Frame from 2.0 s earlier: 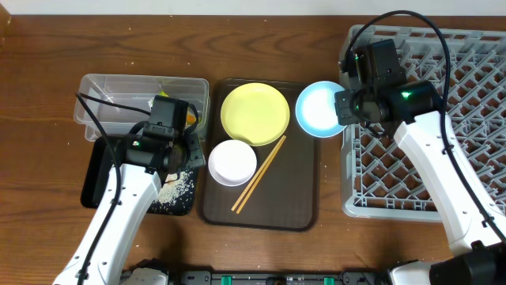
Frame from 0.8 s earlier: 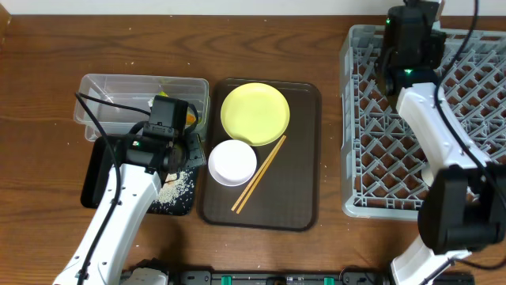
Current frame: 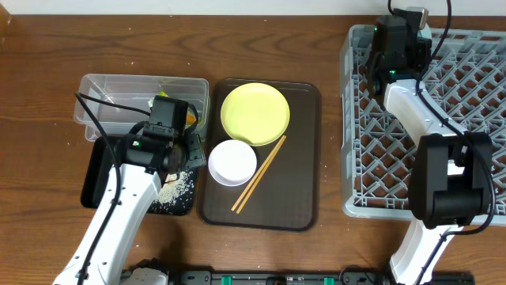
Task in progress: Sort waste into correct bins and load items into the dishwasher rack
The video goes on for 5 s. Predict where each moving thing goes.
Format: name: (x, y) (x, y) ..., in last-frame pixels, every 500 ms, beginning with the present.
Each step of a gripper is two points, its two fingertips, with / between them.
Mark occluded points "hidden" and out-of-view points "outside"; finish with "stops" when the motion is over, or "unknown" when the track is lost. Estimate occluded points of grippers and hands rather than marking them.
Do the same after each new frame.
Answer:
light blue bowl: (417, 44) (399, 46) (379, 60) hidden hidden (368, 71) stops
pale pink bowl: (232, 162) (232, 162) (232, 162) (232, 162) (232, 162) (232, 162) (247, 152) (332, 76) hidden (451, 48) (439, 56)
robot's left gripper: (176, 159)/(198, 152) (176, 159)/(198, 152) (176, 159)/(198, 152) (176, 159)/(198, 153) (159, 171)/(181, 162) (144, 175)/(165, 162) stops
robot's right gripper: (429, 42)/(429, 42) (412, 46)/(412, 46) (393, 71)/(396, 71) (368, 80)/(398, 80) (280, 120)/(305, 113) (248, 159)/(267, 152) (258, 150)/(258, 150) (352, 62)/(352, 62) (463, 27)/(463, 27) (468, 45)/(468, 45) (451, 49)/(453, 49)

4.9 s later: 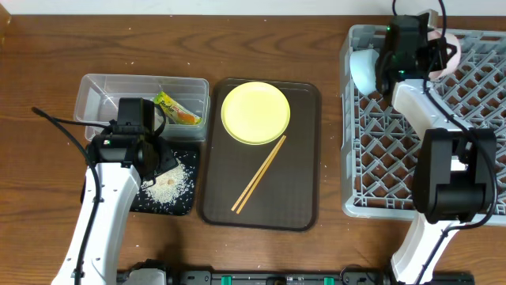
pale pink bowl: (442, 54) (428, 67) (418, 78) stops
wooden chopstick: (262, 175) (262, 175) (262, 175) (262, 175) (262, 175) (263, 175) (272, 179) (285, 181) (305, 158) (357, 138) (360, 141)
robot's right gripper: (456, 49)/(456, 49) (422, 67)/(435, 63) (392, 77)/(419, 75) (303, 106)/(327, 100) (260, 164)/(281, 160) (255, 180)/(276, 178) (267, 181)/(286, 179) (285, 175)/(288, 175) (302, 157)/(302, 157) (362, 122)/(362, 122) (357, 124)/(377, 124)

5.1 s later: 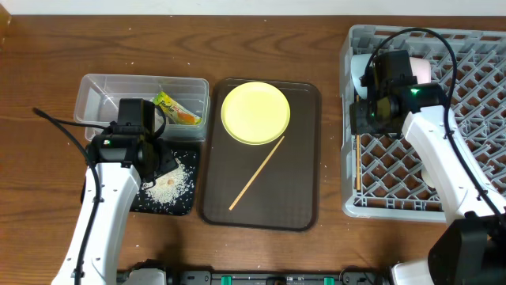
wooden chopstick: (257, 173) (257, 173) (257, 173) (257, 173) (256, 172) (261, 172) (276, 174) (290, 177) (315, 156) (362, 139) (363, 141)
robot's right gripper: (354, 123)/(378, 122) (296, 123)/(318, 118) (253, 162)/(277, 158) (256, 175)/(277, 174) (257, 172)/(276, 173) (253, 165)/(272, 166) (265, 167)/(277, 167) (291, 164)/(291, 164) (309, 145)/(309, 145) (368, 118)/(368, 118) (363, 121)/(376, 119)

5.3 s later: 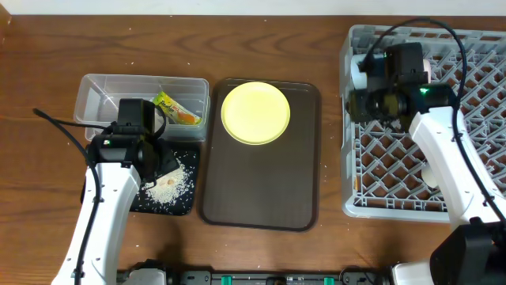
yellow plate: (255, 113) (255, 113) (255, 113) (257, 117) (263, 119) (305, 100) (385, 88) (413, 102) (402, 110) (397, 117) (397, 119)
robot's left gripper: (146, 175)/(167, 163) (146, 175)/(167, 163) (146, 175)/(167, 163) (146, 175)/(167, 163) (146, 175)/(167, 163) (146, 175)/(167, 163) (146, 175)/(167, 163) (146, 175)/(167, 163) (146, 175)/(167, 163) (146, 175)/(167, 163) (152, 164)/(179, 153)
robot's right gripper: (347, 106)/(366, 104) (286, 101)/(309, 95) (284, 116)/(302, 116) (290, 122)/(297, 123) (294, 126)/(294, 126) (338, 83)/(338, 83) (445, 87)/(445, 87) (461, 95)/(461, 95) (447, 98)/(447, 98) (401, 99)/(423, 99) (386, 88)/(425, 93)

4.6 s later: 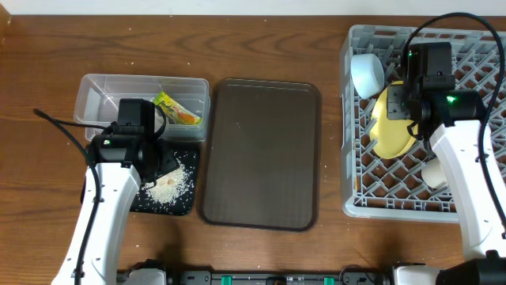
robot's left gripper: (146, 175)/(167, 163) (154, 162)/(182, 152) (151, 174)/(181, 166) (140, 175)/(177, 166) stops
robot's right gripper: (396, 99)/(419, 99) (390, 93)/(431, 101) (399, 126)/(441, 138) (396, 163)/(440, 173) (387, 185)/(430, 196) (379, 179)/(423, 182) (387, 167)/(436, 167) (377, 158)/(422, 158) (374, 162)/(418, 161) stops

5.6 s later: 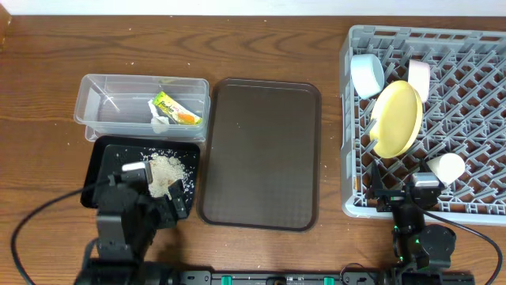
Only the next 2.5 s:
robot's left gripper: (141, 192)/(181, 183) (142, 165)/(180, 161) (145, 163)/(184, 161) stops

